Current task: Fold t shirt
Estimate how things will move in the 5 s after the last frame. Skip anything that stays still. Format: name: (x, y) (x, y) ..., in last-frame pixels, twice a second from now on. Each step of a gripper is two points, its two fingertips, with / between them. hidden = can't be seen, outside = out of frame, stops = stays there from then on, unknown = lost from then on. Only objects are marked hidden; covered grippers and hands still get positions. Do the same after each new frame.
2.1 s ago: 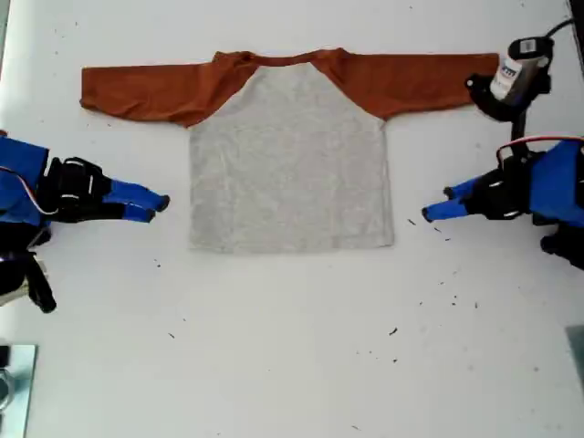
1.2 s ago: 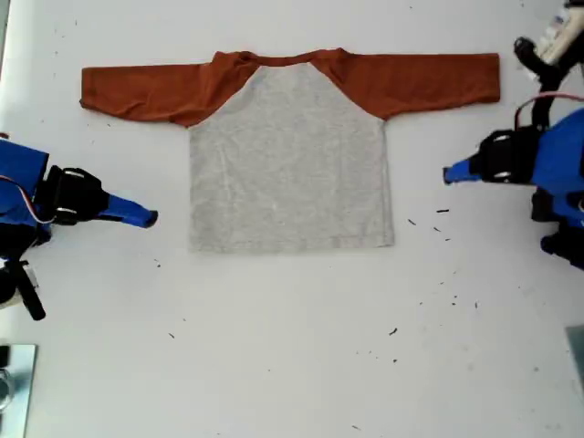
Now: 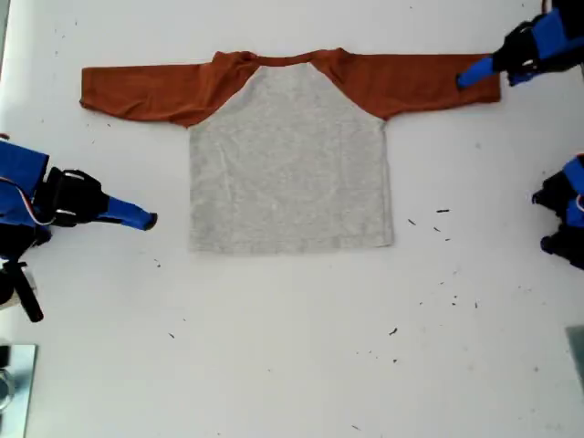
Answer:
gray shirt with rust-orange sleeves: (291, 141) (297, 139) (308, 137) (293, 138) (287, 148) stops
robot's left gripper: (151, 227)/(151, 227) (152, 224)/(152, 224) (152, 222)/(152, 222) (152, 222)/(152, 222) (152, 223)/(152, 223) (152, 223)/(152, 223) (152, 223)/(152, 223) (134, 176)/(134, 176) (88, 95)/(88, 94) (81, 90)/(110, 55) (105, 117)/(128, 92)
robot's right gripper: (515, 66)/(475, 67) (507, 75)/(486, 76) (499, 71)/(495, 71) (408, 46)/(404, 47) (312, 125)/(290, 135) (441, 140)/(436, 141) (458, 184)/(454, 184) stops

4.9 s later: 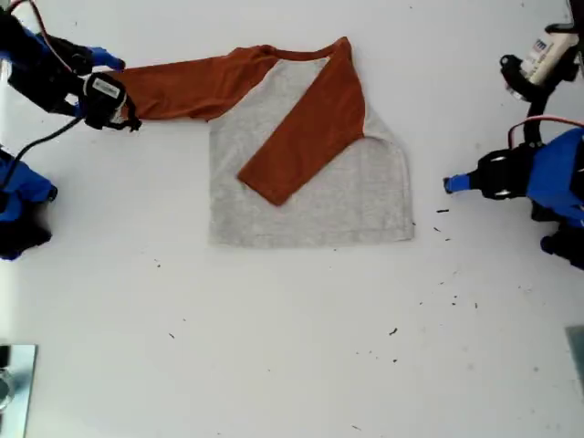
gray shirt with rust-orange sleeves: (287, 148) (292, 149) (298, 151) (301, 152) (301, 152) (301, 152) (301, 152) (301, 152) (302, 154) (307, 172) (300, 217)
robot's left gripper: (99, 109)/(124, 79) (104, 112)/(105, 111) (173, 81)/(174, 80) (283, 122)/(309, 111) (219, 129)/(233, 126) (144, 209)/(145, 209) (147, 215)/(155, 213) (201, 235)/(232, 231) (217, 244)/(234, 242) (224, 267)/(225, 267) (213, 304)/(213, 304)
robot's right gripper: (456, 186)/(452, 186) (455, 186)/(452, 187) (455, 186)/(452, 187) (455, 186)/(452, 187) (455, 186)/(452, 187) (455, 186)/(452, 187) (462, 176)/(457, 176) (426, 181)/(392, 188) (413, 205)/(388, 211) (415, 225)/(412, 226) (401, 232)/(398, 233)

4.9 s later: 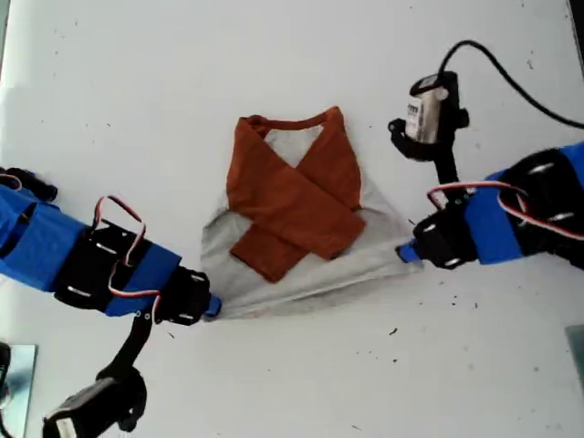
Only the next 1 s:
gray shirt with rust-orange sleeves: (301, 223) (295, 182) (289, 141)
robot's left gripper: (212, 313)/(212, 313) (190, 100)/(196, 98) (179, 127)/(201, 117)
robot's right gripper: (410, 246)/(407, 248) (411, 66)/(404, 64) (465, 114)/(437, 105)

